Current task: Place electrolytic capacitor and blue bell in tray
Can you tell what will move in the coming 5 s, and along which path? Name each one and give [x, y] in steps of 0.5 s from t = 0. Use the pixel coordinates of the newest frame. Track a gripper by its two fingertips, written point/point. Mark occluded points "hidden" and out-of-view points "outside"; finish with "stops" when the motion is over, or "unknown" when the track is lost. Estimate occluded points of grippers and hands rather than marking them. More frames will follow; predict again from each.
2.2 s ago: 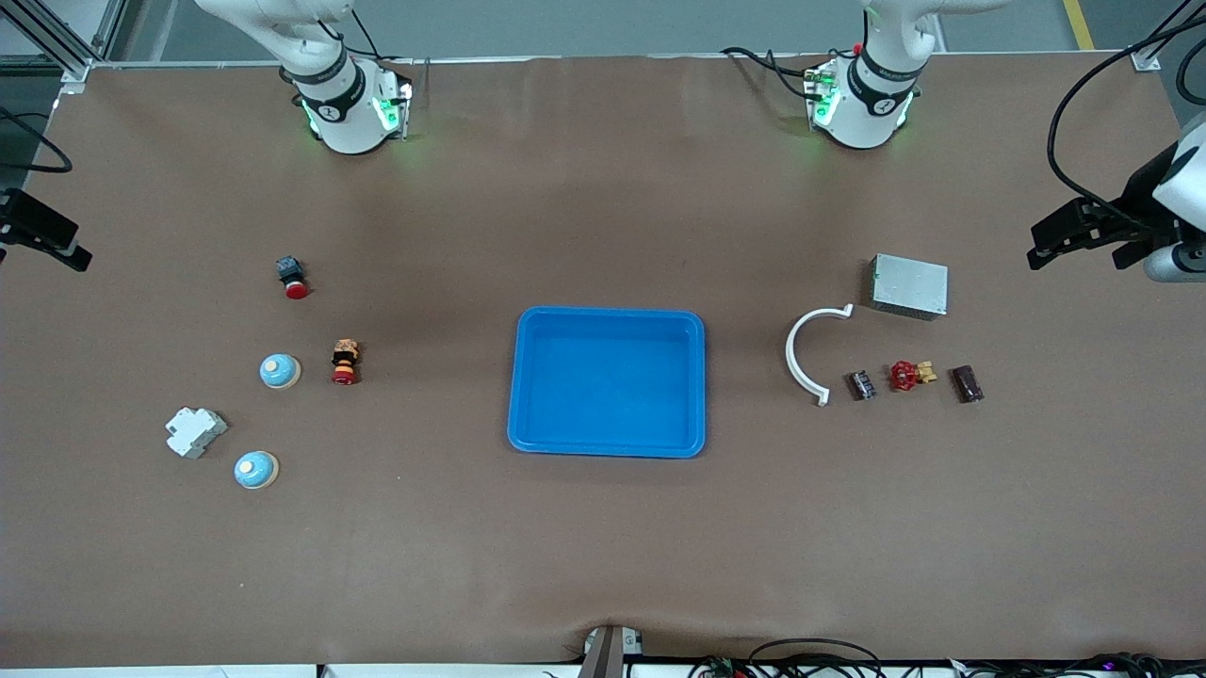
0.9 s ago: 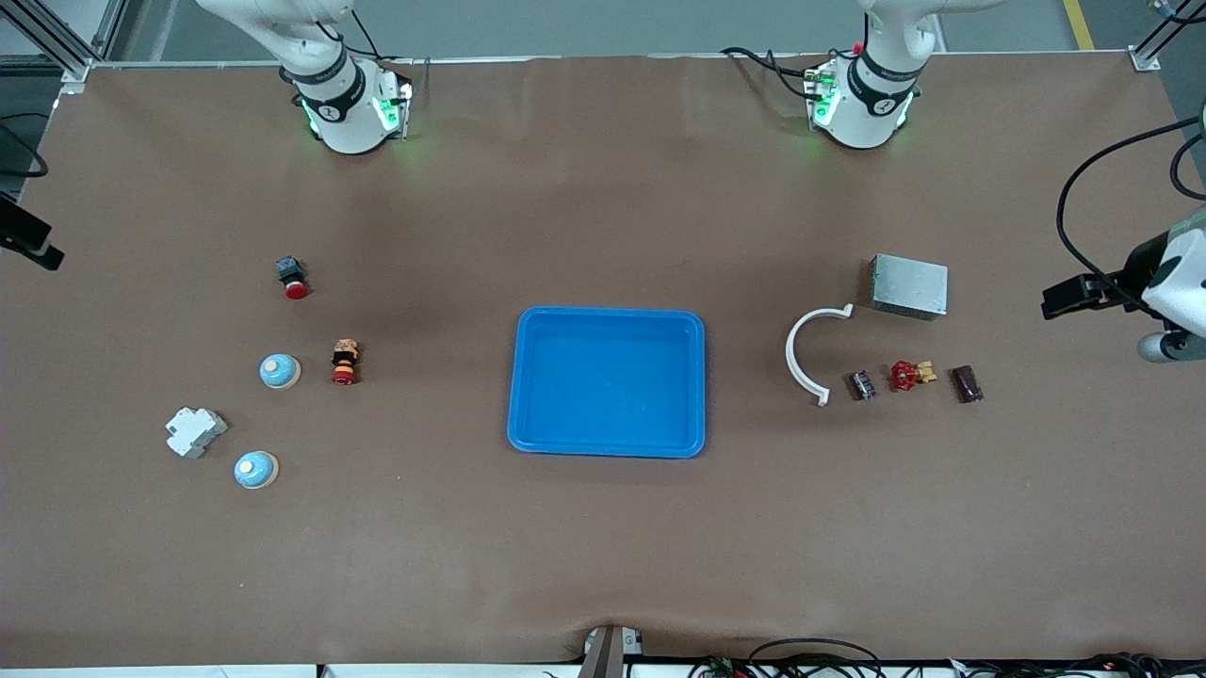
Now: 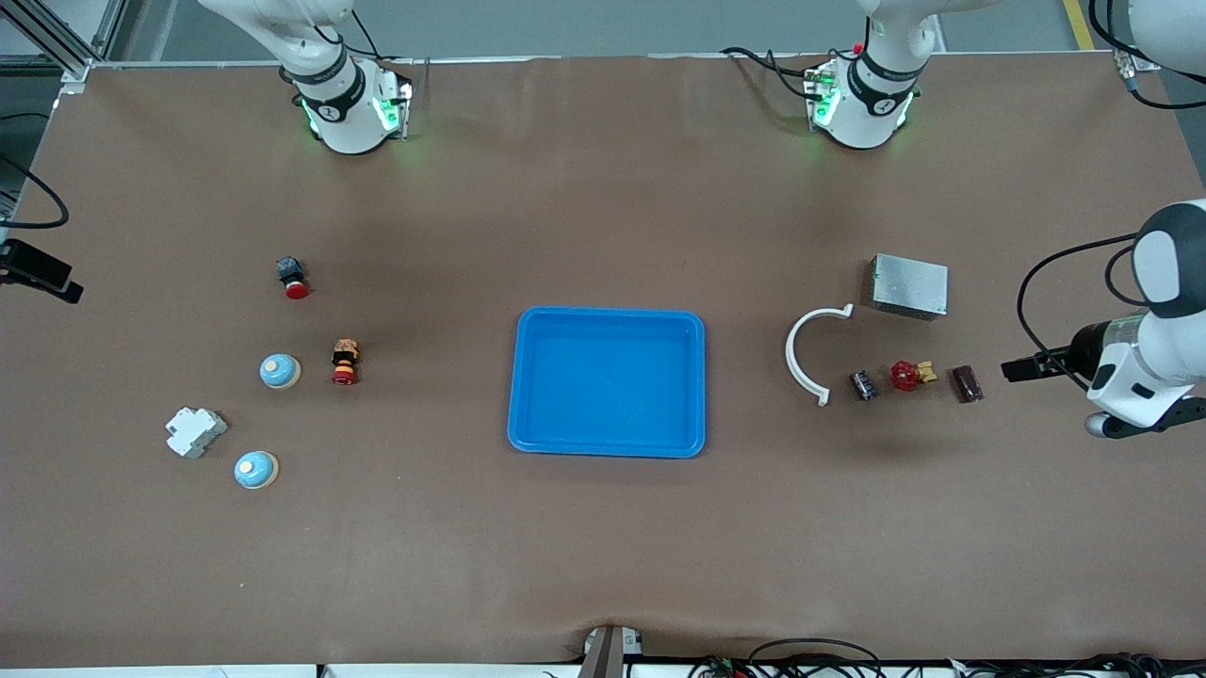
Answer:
robot's left gripper: [1007, 370]/[1064, 355] [985, 386]/[1037, 368] [967, 385]/[1016, 367] [958, 383]/[1005, 366] [956, 391]/[1002, 374] [953, 391]/[998, 374] [946, 391]/[991, 373] [940, 393]/[984, 376] [949, 393]/[973, 384] [957, 396]/[972, 389] [978, 399]/[994, 389]
robot's right gripper: [1, 289]/[77, 296] [12, 304]/[85, 310] [64, 362]/[130, 367] [143, 429]/[201, 431] [192, 467]/[245, 468] [221, 484]/[272, 483] [219, 482]/[269, 482] [222, 481]/[272, 481] [215, 478]/[265, 479] [220, 472]/[267, 473] [229, 471]/[270, 472]

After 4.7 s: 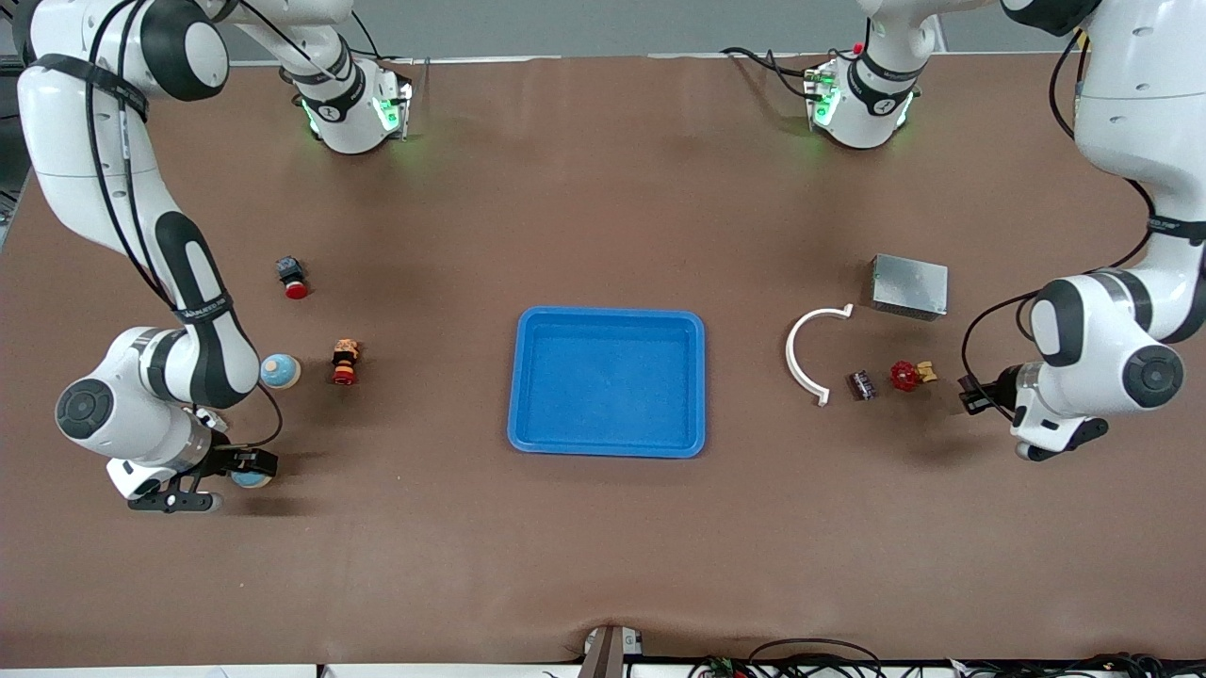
blue bell: [251, 469] [253, 469] [254, 469] [261, 470] [268, 472] [278, 471] [353, 433] [441, 396] [522, 360] [561, 333] [563, 337]
dark brown electrolytic capacitor: [972, 394] [971, 401] [847, 392] [782, 384] [718, 376] [656, 369] [657, 364] [658, 362] [658, 362] [667, 347] [667, 347]
robot's left gripper: [964, 399]/[981, 392] [960, 402]/[977, 391] [835, 390]/[848, 373] [707, 360]/[718, 343] [667, 365]/[677, 349] [659, 359]/[669, 343] [661, 352]/[671, 337] [663, 355]/[673, 340] [658, 360]/[674, 336] [662, 376]/[691, 334] [739, 375]/[777, 333]
robot's right gripper: [223, 470]/[270, 471] [233, 473]/[274, 473] [232, 472]/[274, 472] [231, 468]/[273, 468] [235, 469]/[268, 469] [259, 471]/[290, 471] [317, 432]/[353, 437] [425, 395]/[460, 404] [517, 347]/[551, 358] [549, 318]/[580, 329] [549, 327]/[579, 338]

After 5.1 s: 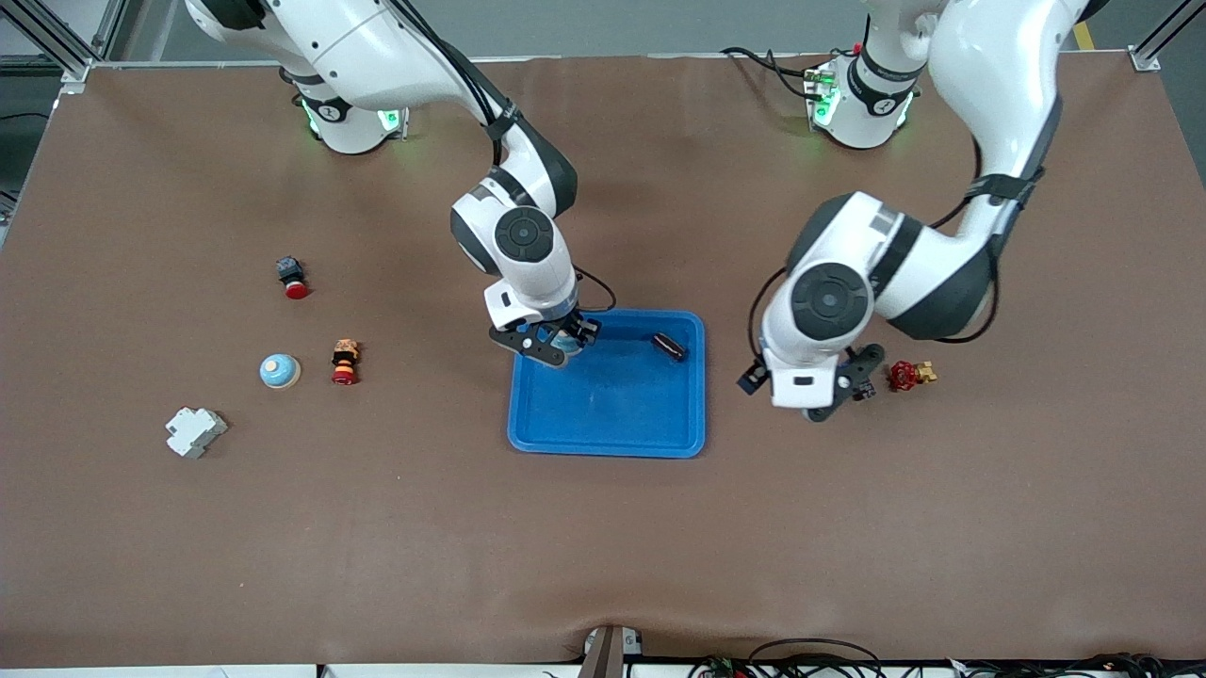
robot's left gripper: [756, 377]/[796, 335] [843, 368]/[891, 333] [920, 361]/[973, 340] [904, 365]/[954, 348] [887, 377]/[931, 357] [868, 393]/[910, 371] [858, 397]/[900, 375] [846, 395]/[887, 373] stops
robot's right gripper: [551, 330]/[581, 341] [553, 336]/[582, 347] [546, 341]/[575, 353] [546, 342]/[575, 353] [544, 341]/[578, 355] [534, 330]/[579, 349] [449, 336]/[506, 348] [366, 357]/[424, 360] [317, 360]/[370, 359] [253, 364]/[305, 357] [241, 370]/[292, 361]

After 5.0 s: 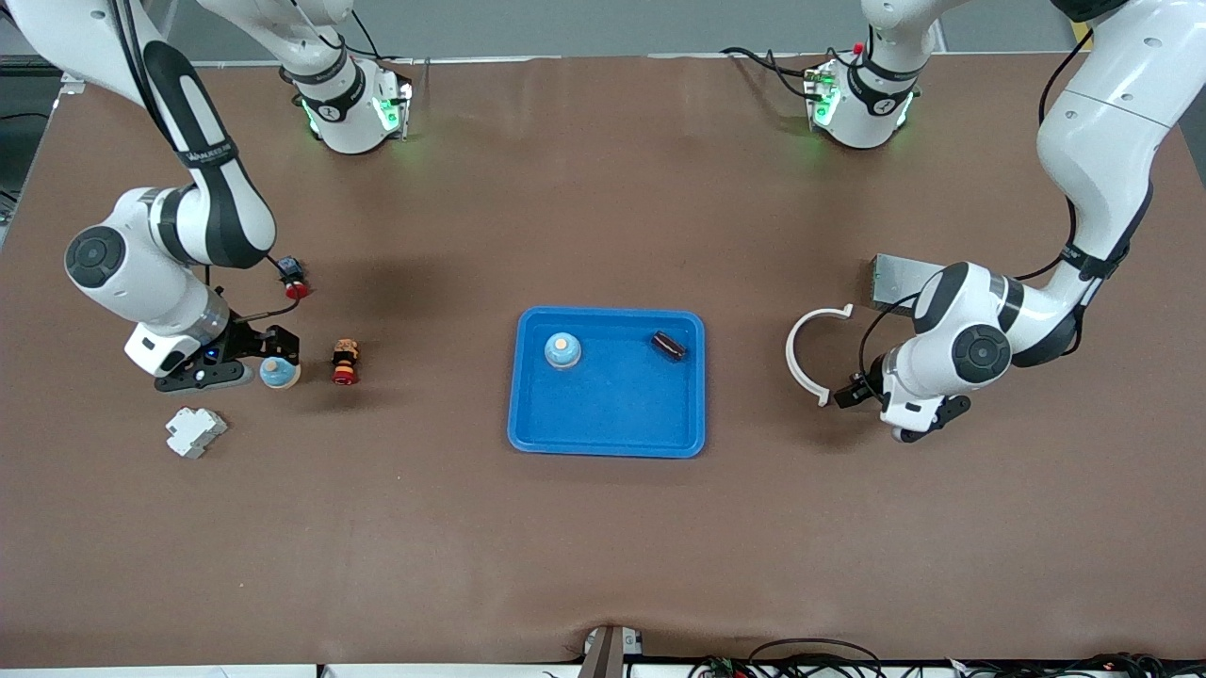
blue bell: [279, 371] [279, 371] [279, 371] [279, 371] [281, 372] [286, 373] [295, 374] [371, 363] [458, 352] [503, 364] [530, 389]
black striped electrolytic capacitor: [861, 384] [858, 388] [860, 392] [860, 403] [834, 412] [779, 412] [723, 410] [679, 405] [664, 407] [659, 409] [655, 410]
robot's left gripper: [843, 396]/[883, 372] [851, 393]/[871, 381] [853, 392]/[867, 383] [861, 404]/[875, 395] [842, 419]/[855, 407] [790, 426]/[802, 412] [717, 411]/[729, 396] [686, 409]/[699, 395] [664, 412]/[675, 399] stops
robot's right gripper: [241, 369]/[292, 360] [245, 373]/[293, 363] [250, 372]/[297, 362] [245, 375]/[292, 365] [246, 375]/[293, 365] [259, 375]/[290, 368] [275, 375]/[307, 370] [347, 363]/[384, 365] [451, 337]/[486, 347] [507, 354]/[539, 366] [526, 386]/[557, 399]

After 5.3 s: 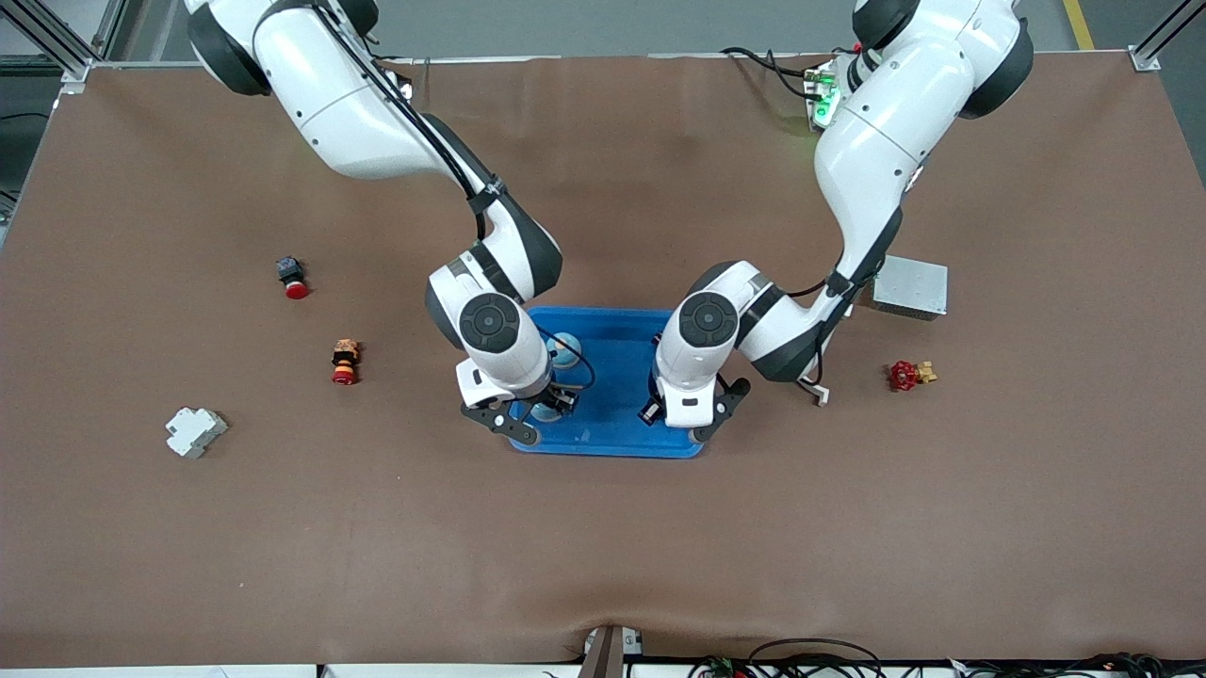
robot's left gripper: [656, 415]/[667, 402] [647, 419]/[671, 393] [657, 425]/[689, 388] [692, 431]/[723, 389] [763, 405]/[800, 361] [833, 374]/[878, 335] [891, 344]/[945, 318] [935, 328]/[993, 311] [980, 308]/[1039, 295] [988, 296]/[1049, 282] [1015, 304]/[1082, 298]
robot's right gripper: [531, 395]/[561, 408] [540, 388]/[569, 402] [541, 389]/[570, 402] [543, 391]/[580, 408] [540, 388]/[584, 408] [514, 376]/[563, 392] [445, 392]/[501, 407] [297, 407]/[363, 410] [168, 370]/[243, 372] [45, 324]/[130, 324] [19, 295]/[94, 299]

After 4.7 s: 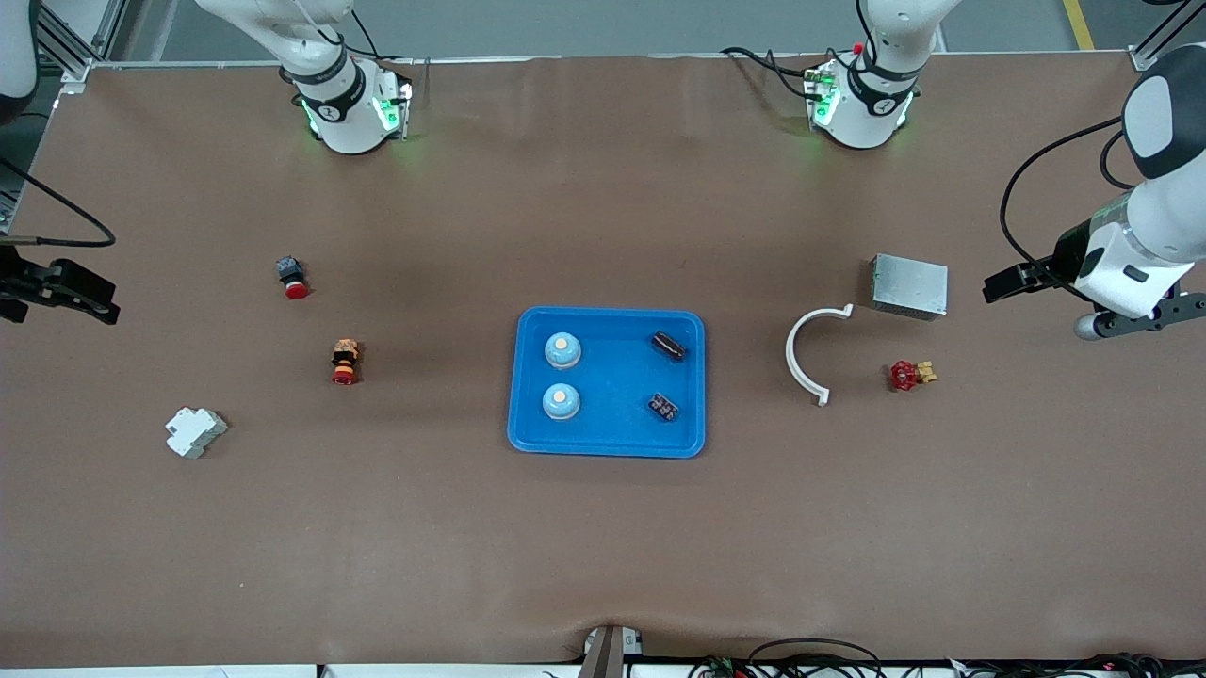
robot's left gripper: [989, 297]/[1050, 283] [1036, 305]/[1108, 303] [1060, 309]/[1135, 306] [1058, 313]/[1131, 310] [1060, 313]/[1133, 310] [1057, 319]/[1129, 315] [1039, 321]/[1111, 318] [1031, 322]/[1104, 319] [1031, 322]/[1104, 319] [1035, 322]/[1109, 319] [1050, 314]/[1126, 311]
robot's right gripper: [29, 315]/[113, 316] [15, 286]/[85, 292] [19, 278]/[89, 282] [46, 279]/[117, 281] [49, 275]/[121, 277] [60, 267]/[135, 267] [53, 266]/[127, 267] [51, 265]/[124, 267] [21, 262]/[99, 268] stops

